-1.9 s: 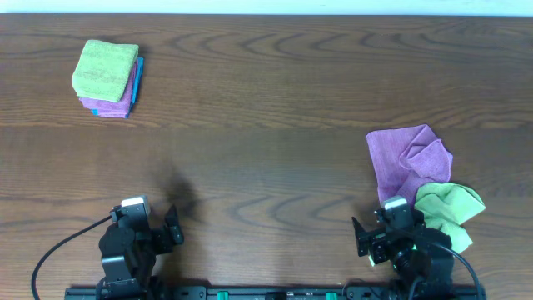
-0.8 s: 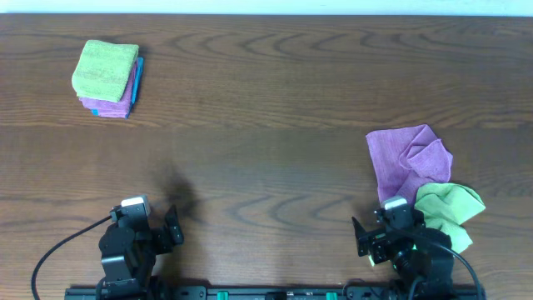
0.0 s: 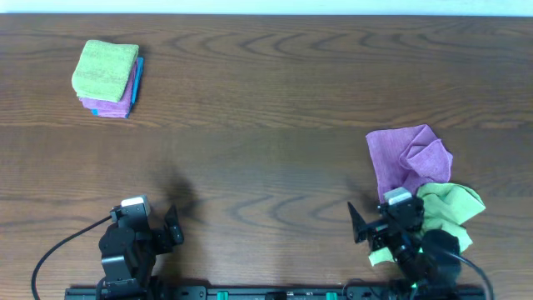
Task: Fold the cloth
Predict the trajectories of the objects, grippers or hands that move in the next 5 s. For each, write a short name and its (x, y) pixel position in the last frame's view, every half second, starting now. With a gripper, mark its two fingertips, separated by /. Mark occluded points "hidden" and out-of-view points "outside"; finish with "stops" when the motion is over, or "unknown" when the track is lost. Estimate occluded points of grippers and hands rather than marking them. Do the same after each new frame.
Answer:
purple cloth: (405, 166) (405, 166) (405, 166) (405, 166) (405, 166) (405, 166) (395, 156) (267, 113) (254, 159) (259, 172) (259, 172)
robot's right gripper: (349, 204)/(389, 187) (345, 181)/(377, 173) (351, 145)/(387, 154) (391, 127)/(434, 140) (425, 137)/(460, 163) (424, 153)/(425, 154) (402, 120)/(402, 120) (264, 83)/(264, 83) (333, 86)/(371, 104) (334, 139)/(336, 139) (302, 154)/(302, 154)

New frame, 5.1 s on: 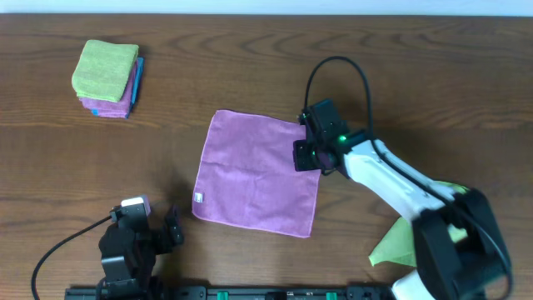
purple cloth: (259, 172) (263, 166) (284, 149) stops
robot's left gripper: (135, 213)/(174, 207) (135, 213)/(174, 207) (135, 213)/(174, 207) (135, 213)/(174, 207) (139, 212)/(177, 205) (184, 217)/(200, 200) (202, 219)/(217, 208) (220, 212)/(240, 200) (228, 199)/(244, 189) (238, 200)/(238, 200) (238, 200)/(239, 200)
robot's right gripper: (301, 158)/(301, 158) (300, 148)/(300, 148) (322, 125)/(322, 125) (318, 131)/(323, 131) (348, 172)/(375, 171) (351, 198)/(377, 197) (335, 194)/(358, 196) (348, 184)/(367, 188) (348, 184)/(365, 187) (349, 186)/(364, 188) (339, 196)/(350, 199)

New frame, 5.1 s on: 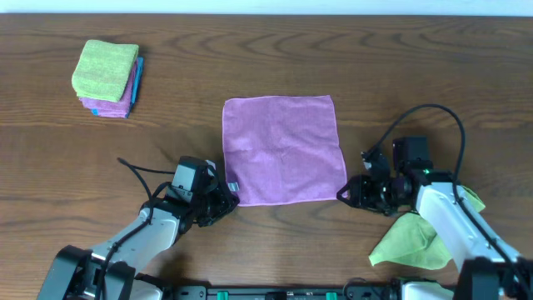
purple cloth: (283, 151) (283, 151) (282, 150) (281, 148) (278, 151) (278, 152) (278, 152) (278, 153) (277, 150) (274, 139) (272, 127)
robot's left gripper: (238, 200)/(239, 200) (239, 200)/(239, 200) (239, 201)/(239, 200) (237, 193)/(237, 193) (226, 168)/(227, 168) (227, 173)/(228, 173) (228, 174)/(229, 173) (229, 174)/(229, 173) (230, 171)/(231, 171) (219, 131)/(219, 131) (224, 101)/(224, 100)
robot's right gripper: (338, 195)/(350, 198) (339, 193)/(350, 196) (338, 191)/(338, 191) (351, 187)/(351, 187) (337, 155)/(337, 155) (328, 201)/(342, 206) (316, 211)/(326, 216) (319, 208)/(321, 209) (318, 198)/(318, 198) (318, 146)/(318, 146) (321, 117)/(321, 117)

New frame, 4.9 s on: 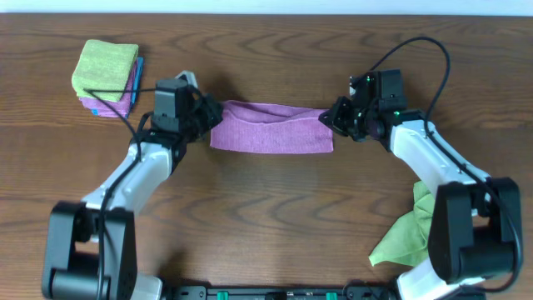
purple cloth: (272, 128) (273, 125) (275, 125) (275, 126) (275, 126) (276, 128) (278, 139) (277, 150) stops
robot's left gripper: (222, 104)/(223, 104) (224, 92)/(224, 92) (228, 115)/(228, 115) (214, 129)/(240, 116) (221, 107)/(222, 107) (232, 121)/(233, 121) (233, 147)/(233, 147) (231, 154)/(231, 153) (231, 153)/(231, 153) (231, 153)/(231, 153) (229, 149)/(230, 149)
robot's right gripper: (320, 117)/(320, 117) (324, 104)/(324, 104) (323, 128)/(323, 128) (316, 130)/(334, 142) (326, 112)/(326, 112) (320, 129)/(320, 129) (322, 145)/(322, 145) (328, 130)/(353, 138) (336, 152)/(351, 161) (318, 152)/(334, 159) (323, 154)/(323, 154)

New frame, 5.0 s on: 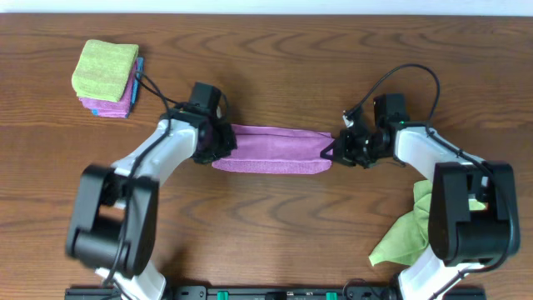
purple cloth: (274, 150) (297, 149) (299, 151) (295, 150) (289, 148) (289, 148) (285, 148) (278, 147) (202, 100) (101, 38) (85, 35)
robot's left gripper: (229, 149)/(230, 149) (186, 139)/(186, 138) (180, 153)/(181, 153) (178, 155)/(178, 155) (182, 156)/(204, 145) (240, 161)/(267, 147) (252, 166)/(277, 149) (263, 164)/(264, 163) (212, 90)/(213, 89) (87, 42)/(87, 42) (81, 38)/(81, 37)
robot's right gripper: (323, 154)/(323, 154) (361, 131)/(361, 131) (298, 147)/(298, 147) (266, 156)/(276, 154) (293, 127)/(293, 127) (335, 137)/(335, 137) (323, 148)/(323, 148) (303, 155)/(303, 155) (341, 139)/(341, 139) (344, 136)/(344, 136) (344, 141)/(344, 141)

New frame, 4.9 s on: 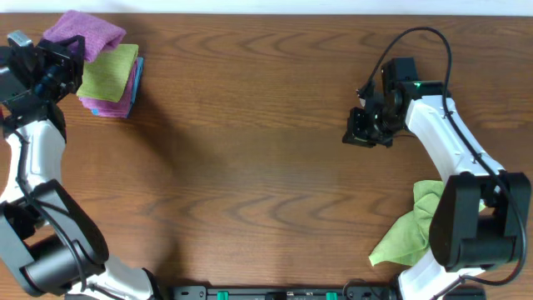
purple cloth: (85, 35) (83, 37) (96, 45) (109, 53) stops
robot's left gripper: (82, 39)/(82, 38) (81, 40)/(81, 40) (95, 47)/(94, 46) (112, 73)/(101, 43) (118, 88)/(106, 57) (106, 111)/(96, 77) (102, 142)/(119, 114) (153, 218)/(194, 223) (144, 236)/(187, 236) (128, 202)/(177, 210) (151, 187)/(192, 196)
robot's right gripper: (344, 140)/(344, 140) (343, 143)/(343, 143) (335, 145)/(335, 145) (330, 146)/(330, 146) (323, 149)/(323, 149) (320, 152)/(320, 152) (334, 154)/(341, 154) (357, 196)/(386, 188) (350, 201)/(393, 194) stops

